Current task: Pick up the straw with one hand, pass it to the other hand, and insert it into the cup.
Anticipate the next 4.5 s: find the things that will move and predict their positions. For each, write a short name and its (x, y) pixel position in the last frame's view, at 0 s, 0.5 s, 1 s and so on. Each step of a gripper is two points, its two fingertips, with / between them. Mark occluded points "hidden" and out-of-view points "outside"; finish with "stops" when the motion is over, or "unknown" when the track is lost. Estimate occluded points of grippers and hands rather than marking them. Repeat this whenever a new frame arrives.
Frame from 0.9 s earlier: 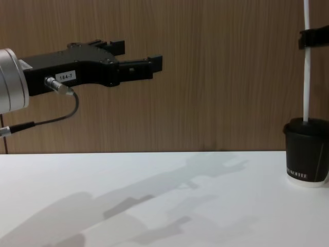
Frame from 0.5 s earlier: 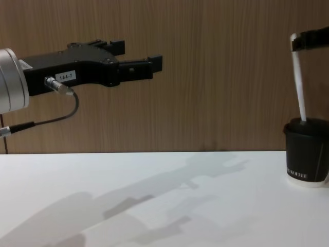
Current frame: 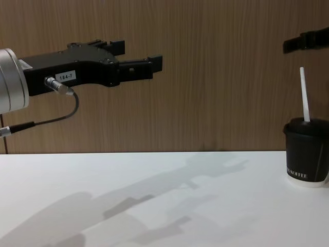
left gripper: (160, 63)/(123, 47) (160, 63)/(123, 47) (164, 59)/(126, 44) (173, 51)/(135, 38) (187, 44)/(150, 34) (202, 45)/(166, 35) (209, 48)/(174, 39) (211, 47)/(175, 38) stops
right gripper: (285, 47)/(302, 40) (282, 48)/(302, 40) (284, 44)/(305, 37) (290, 43)/(313, 37) (292, 47)/(317, 42) (284, 51)/(312, 47) (273, 51)/(303, 47) (268, 51)/(299, 48) stops

